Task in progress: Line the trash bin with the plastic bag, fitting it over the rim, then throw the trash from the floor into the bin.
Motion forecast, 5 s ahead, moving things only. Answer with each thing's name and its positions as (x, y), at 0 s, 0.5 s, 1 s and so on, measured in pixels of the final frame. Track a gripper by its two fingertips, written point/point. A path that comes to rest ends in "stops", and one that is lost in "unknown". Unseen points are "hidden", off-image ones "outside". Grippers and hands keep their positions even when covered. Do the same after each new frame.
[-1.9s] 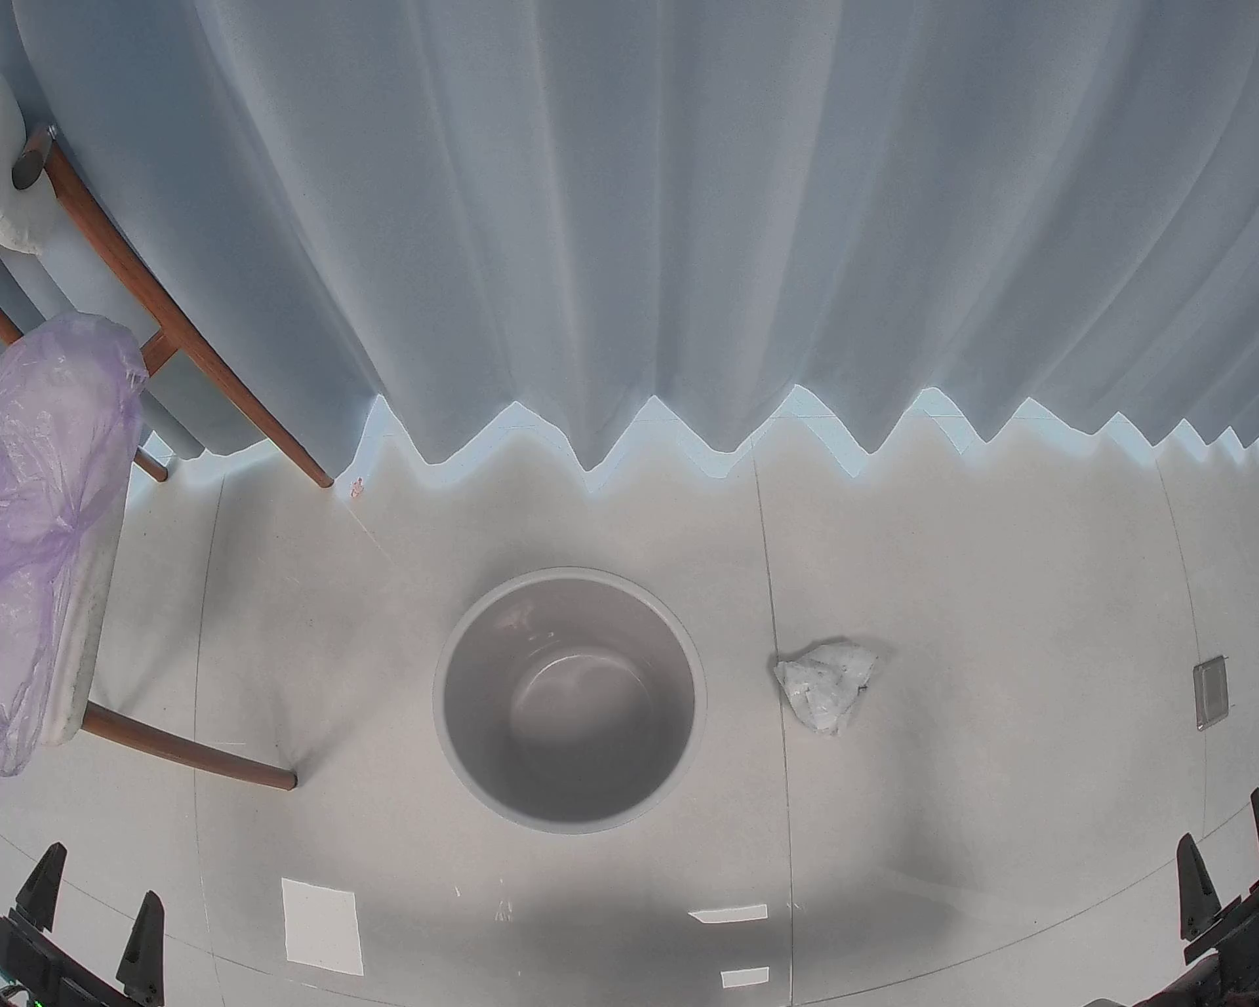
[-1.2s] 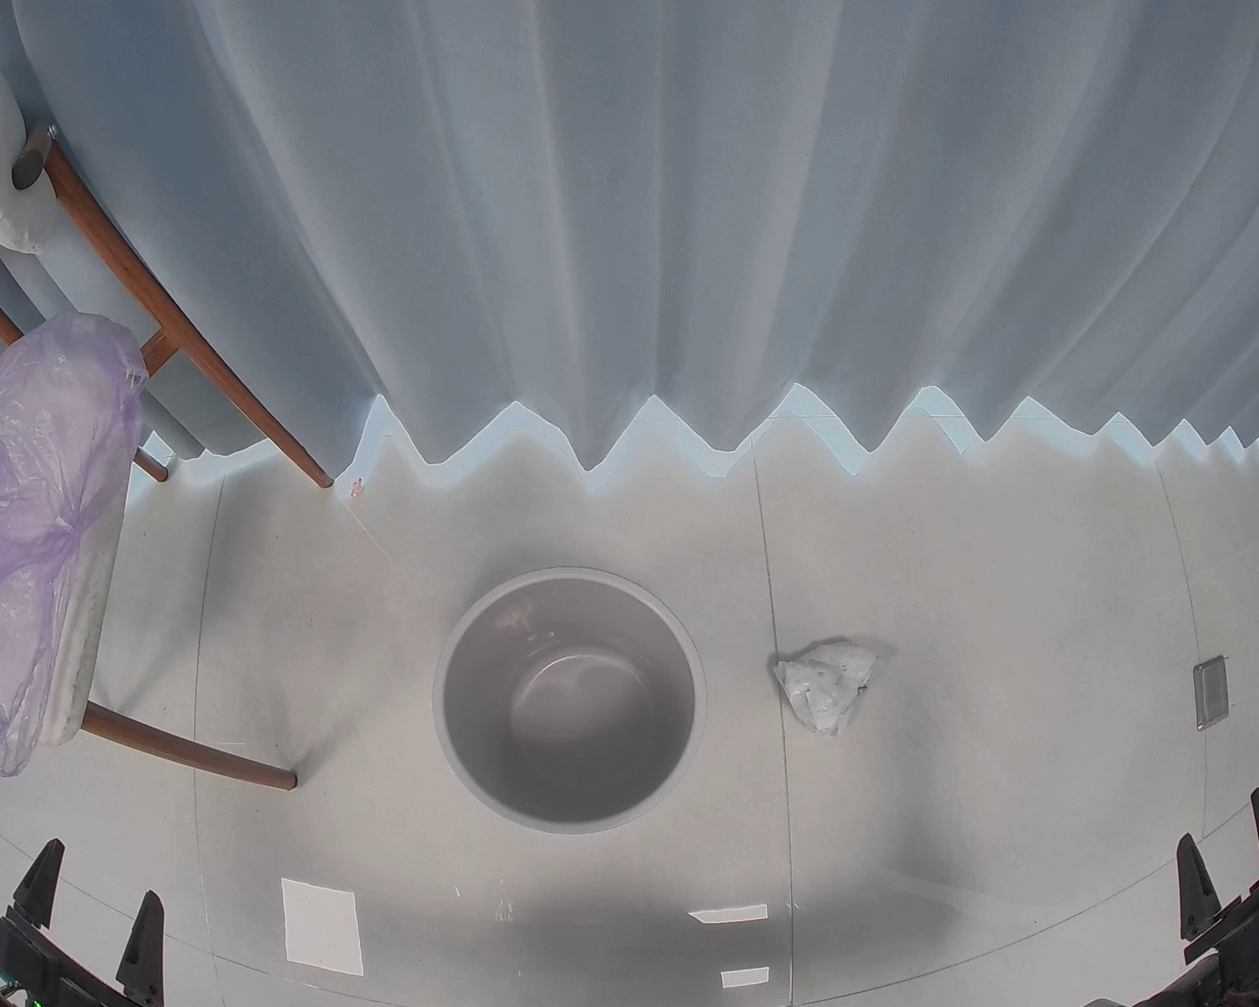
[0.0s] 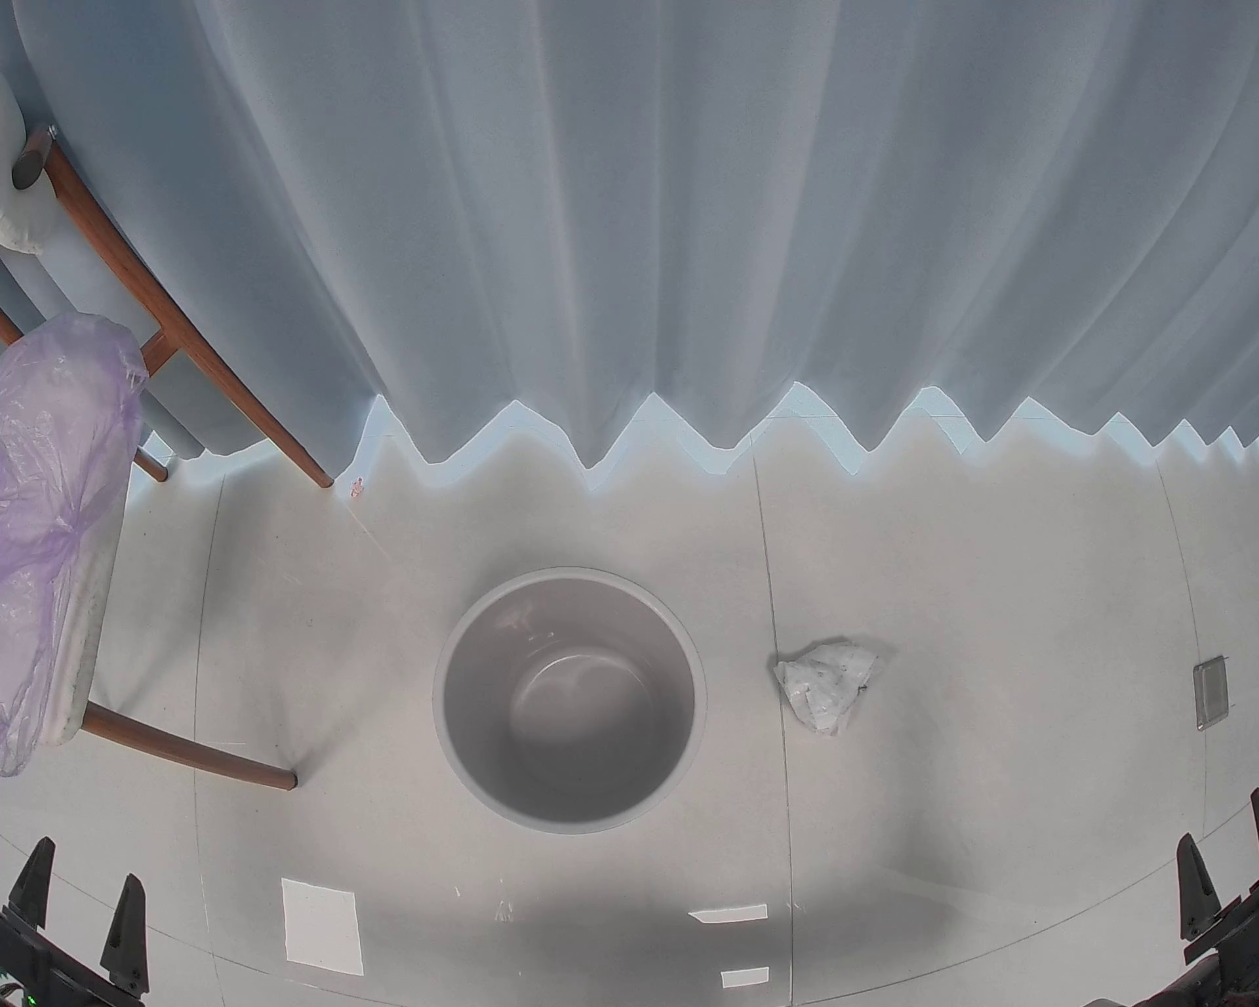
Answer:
robot's left gripper: (50, 841)/(133, 880) outside/(48, 813) outside/(51, 818) outside/(21, 808) outside outside outside/(13, 669) outside/(55, 690) (4, 605)/(104, 674) (8, 618)/(108, 688) (1, 586)/(98, 654)

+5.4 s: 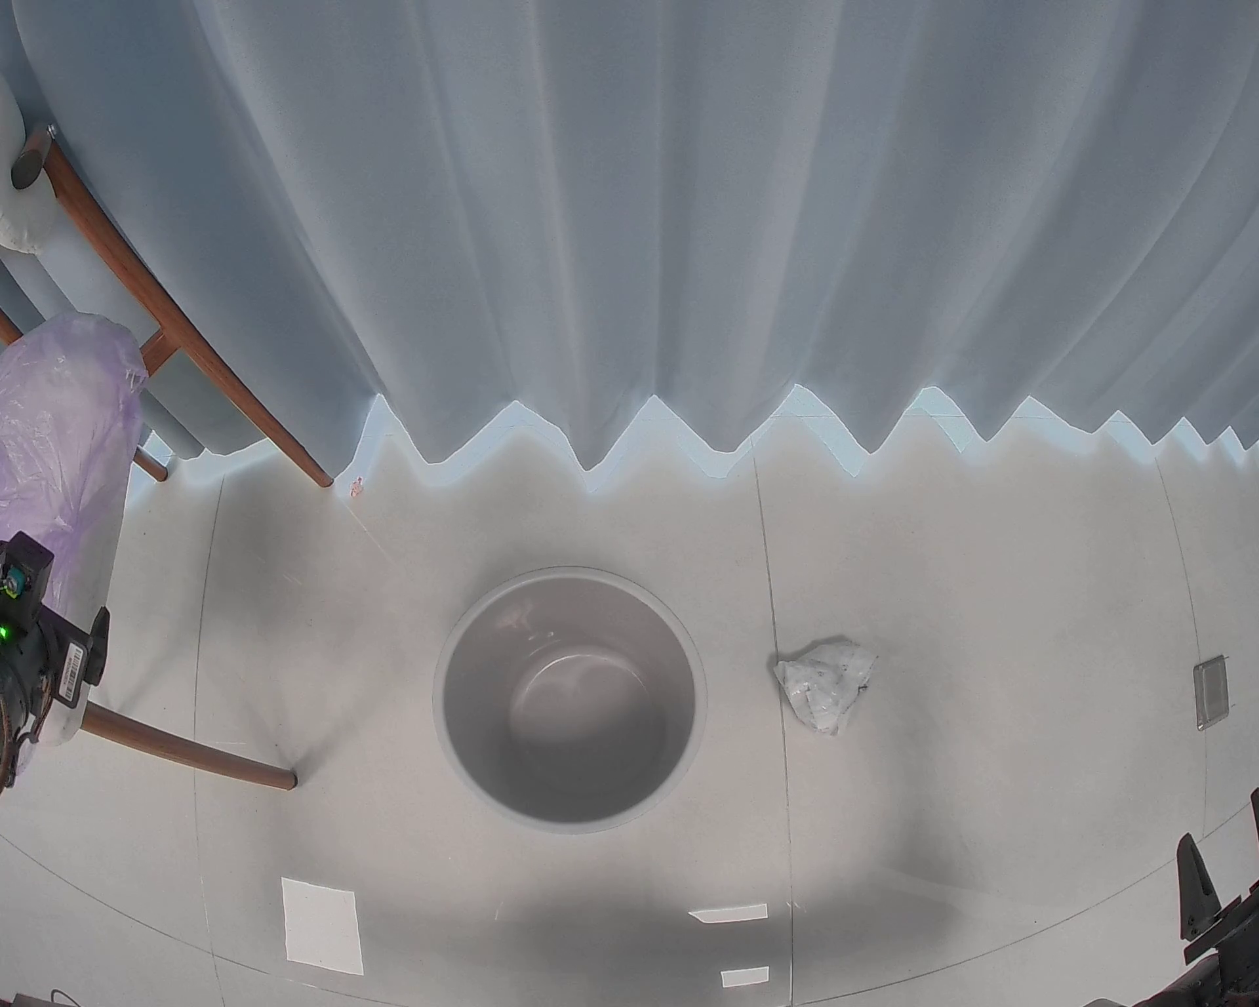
purple plastic bag: (49, 492) (49, 492) (49, 492) (52, 494) (67, 498) (91, 502) (114, 506) (153, 512) (209, 474) (278, 484) (347, 530)
robot's left gripper: (7, 549)/(99, 612) (26, 505)/(112, 561) (33, 495)/(114, 546) (69, 514)/(73, 517) (77, 526)/(82, 528) (103, 520)/(107, 521) (160, 555)/(163, 554) (188, 566)/(189, 564) (272, 502)/(272, 500) (300, 418)/(299, 414) (339, 440)/(337, 436)

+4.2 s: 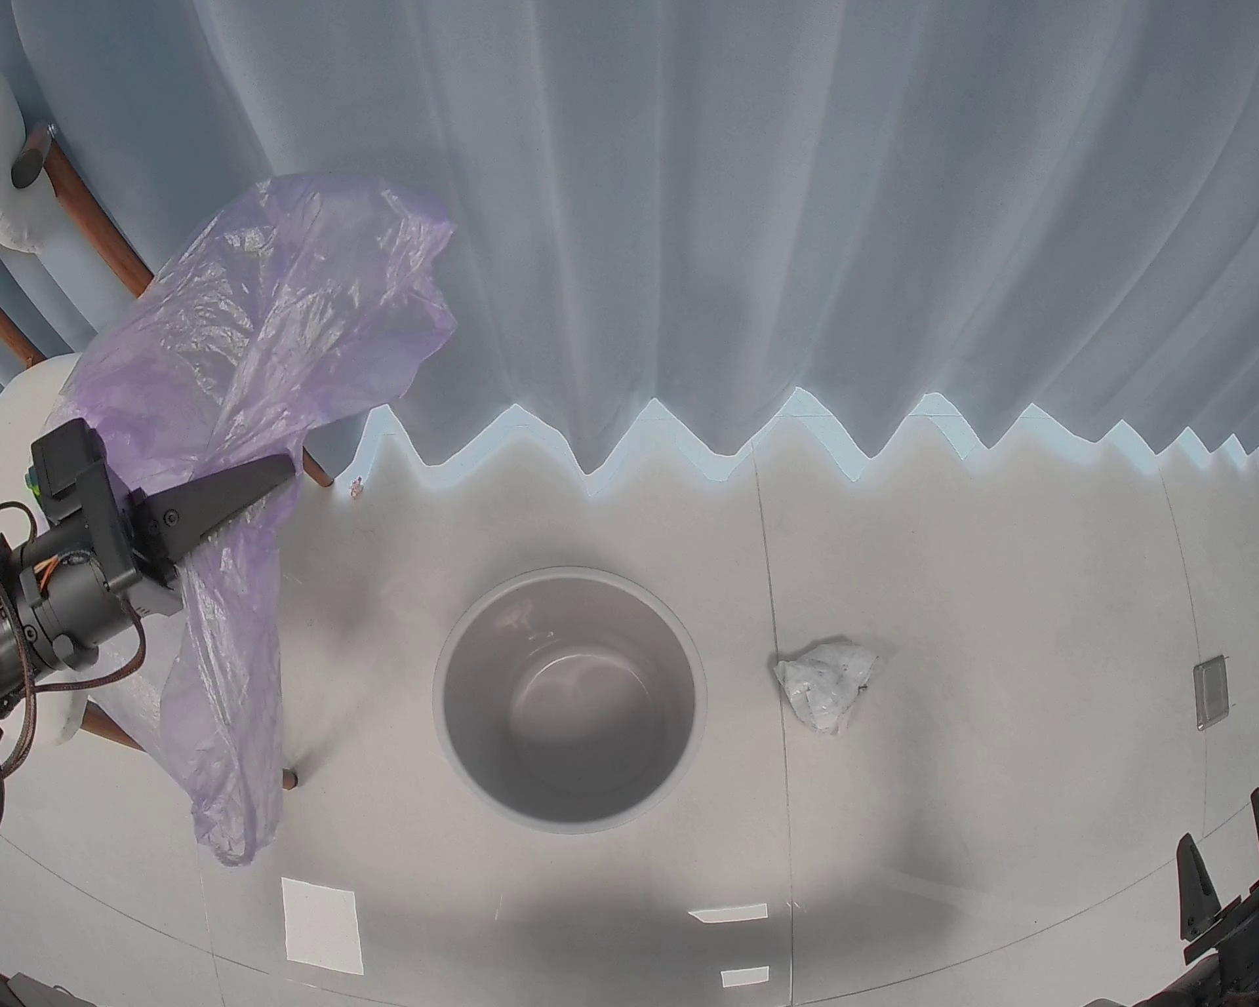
purple plastic bag: (236, 456) (306, 503) (375, 549) (431, 589) (430, 606) (429, 622) (409, 629) (418, 648) (442, 665) (461, 676) (480, 686)
robot's left gripper: (283, 466)/(282, 463) (338, 440)/(337, 436) (329, 447)/(327, 443) (354, 464)/(354, 461) (402, 496)/(404, 495) (373, 518)/(374, 518) (351, 539)/(352, 539) (379, 583)/(381, 583) (426, 625)/(428, 626) (445, 620)/(447, 621) (464, 618)/(467, 618)

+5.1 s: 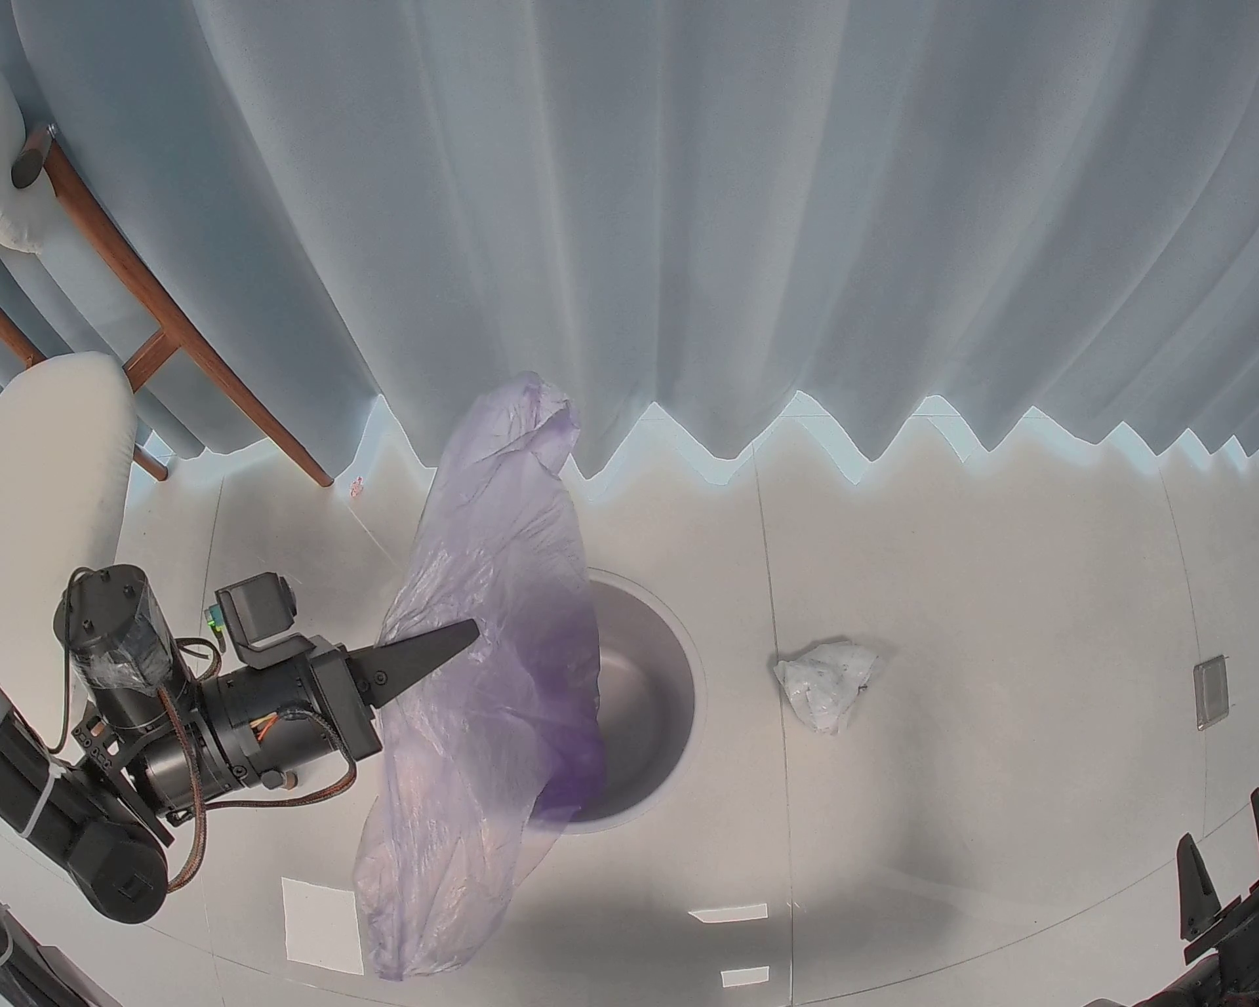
purple plastic bag: (484, 688) (490, 679) (496, 671) (491, 677) (489, 699) (497, 715) (502, 706) (502, 691) (497, 694) stops
robot's right gripper: (1188, 839)/(1254, 799) (1188, 839)/(1254, 799) (1188, 839)/(1254, 799) (1188, 839)/(1254, 799) (1188, 839)/(1254, 799) (1188, 839)/(1254, 799) (1188, 839)/(1254, 799) (1188, 839)/(1254, 799) (1196, 831)/outside (1196, 831)/outside (1222, 806)/outside

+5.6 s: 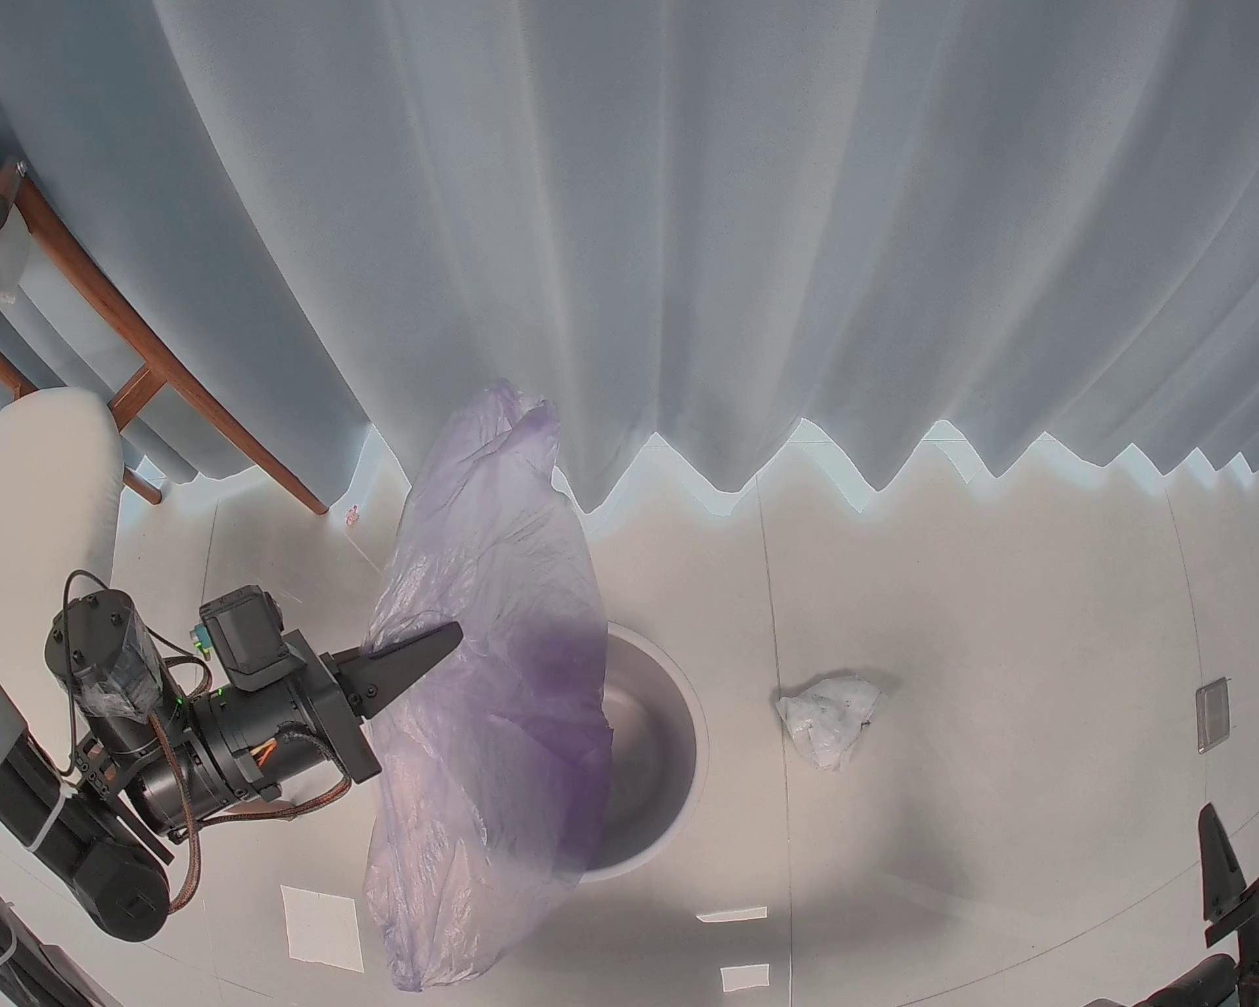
robot's left gripper: (450, 629)/(453, 631) (444, 620)/(447, 622) (444, 623)/(447, 626) (448, 634)/(451, 636) (453, 644)/(456, 646) (460, 652)/(463, 654) stops
robot's right gripper: (1210, 808)/outside (1132, 875)/(1170, 827) (1061, 919)/(1092, 881) (992, 963)/(1025, 917) (925, 1006)/(966, 944) outside/(912, 978) outside/(841, 964) (705, 982)/(774, 923) (664, 1001)/(745, 950) (631, 1004)/(714, 953) outside/(688, 968)

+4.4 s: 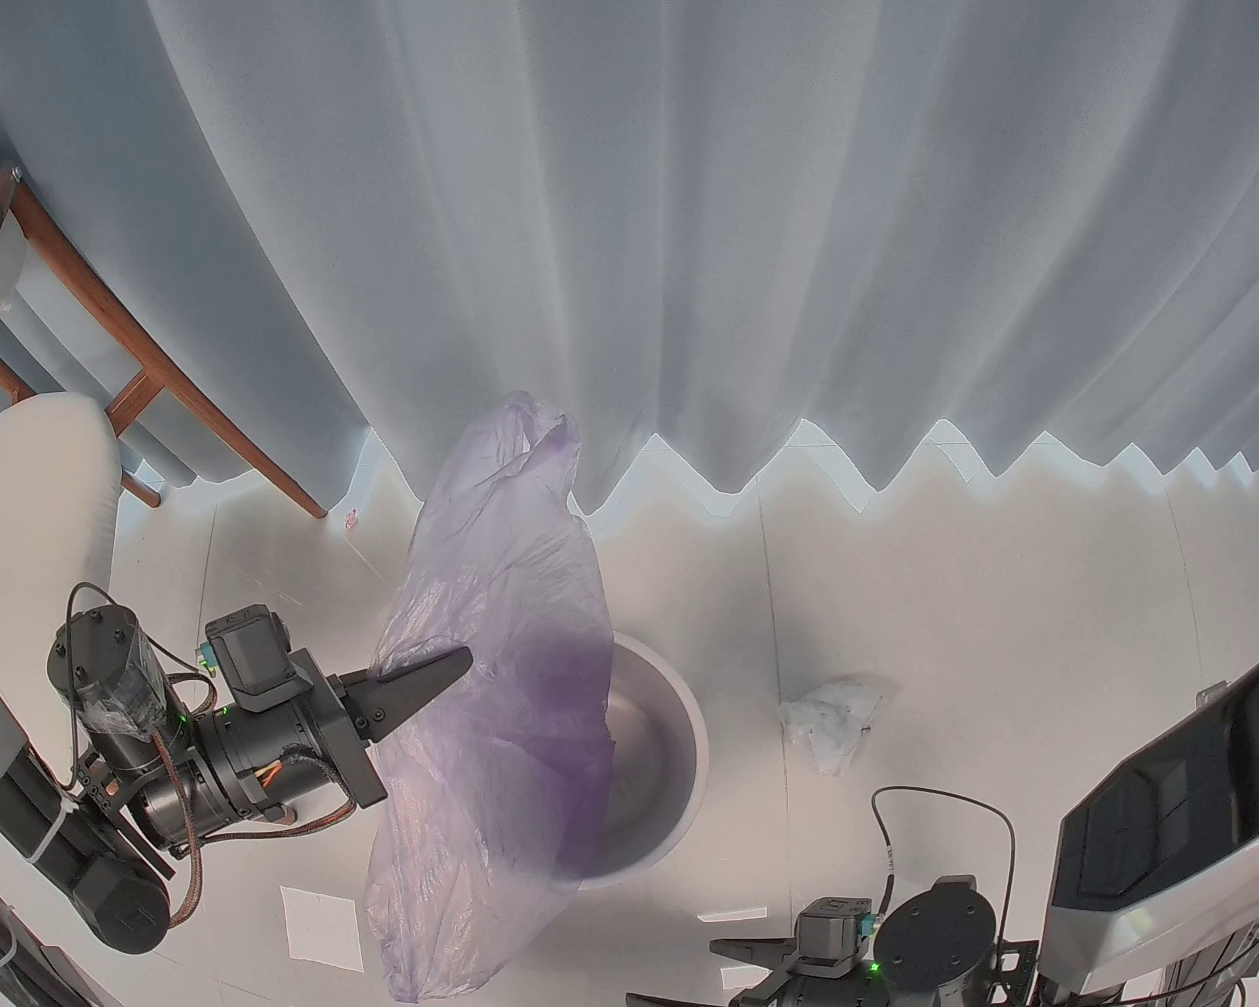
purple plastic bag: (492, 708) (493, 710) (495, 711) (496, 712) (495, 712) (494, 711) (498, 710) (513, 696) (535, 680) (542, 693) (543, 715)
robot's left gripper: (460, 654)/(464, 656) (461, 654)/(464, 657) (464, 663)/(467, 666) (465, 664)/(468, 666) (467, 663)/(470, 666) (464, 654)/(467, 658) (470, 659)/(473, 662) (474, 673)/(478, 676) (497, 719)/(501, 722) (504, 734)/(508, 737) (510, 763)/(513, 766)
robot's right gripper: (638, 1001)/(720, 951) outside/(690, 966) outside/(672, 973) outside/(644, 976) outside/(624, 971) outside/(610, 985) outside/(545, 995) (502, 898)/(506, 897) (541, 754)/(546, 754) (587, 826)/(592, 826) (722, 886)/(727, 884)

